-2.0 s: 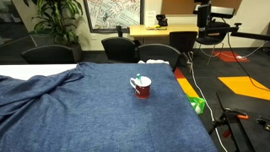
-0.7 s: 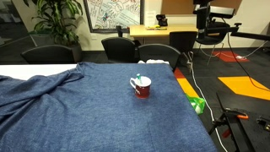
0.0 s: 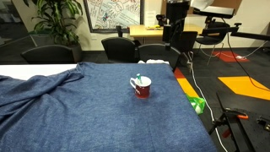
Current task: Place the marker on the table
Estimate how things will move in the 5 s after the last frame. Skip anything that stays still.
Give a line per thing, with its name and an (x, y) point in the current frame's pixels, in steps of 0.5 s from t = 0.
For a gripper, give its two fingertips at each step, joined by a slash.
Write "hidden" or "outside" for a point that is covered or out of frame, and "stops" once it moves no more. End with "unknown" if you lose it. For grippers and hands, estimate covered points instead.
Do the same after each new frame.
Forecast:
gripper: (176, 43)/(168, 50) (162, 47)/(153, 55) (154, 52)/(146, 60) (154, 53)/(145, 60) (150, 56)/(141, 64) (148, 63)/(139, 71) (149, 67)/(141, 74) (150, 72)/(144, 77) (150, 77)/(144, 81) (147, 78)/(142, 83) (145, 79)/(140, 83)

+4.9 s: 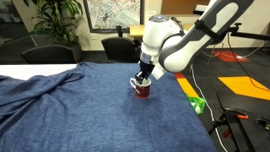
green and white marker: (141, 83) (141, 84) (139, 80) (138, 75) (133, 73) (127, 71) (123, 71) (119, 72) (116, 73) (116, 82) (116, 92)
gripper: (146, 78)/(140, 83) (144, 81)/(139, 85) (140, 81)/(138, 83) (138, 73)/(136, 75) (132, 65)/(130, 67) (127, 68)/(125, 70) (126, 68)/(124, 70) (120, 65)/(117, 66) (116, 67)/(112, 68) (111, 76)/(107, 77) (116, 88)/(113, 89)

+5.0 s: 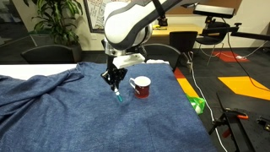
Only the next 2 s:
green and white marker: (116, 92) (118, 96) (119, 100) (120, 103) (120, 103)
gripper: (116, 88)/(113, 89) (120, 94)/(117, 95) (120, 90)/(109, 95) (109, 81)/(93, 88) (106, 65)/(86, 71)

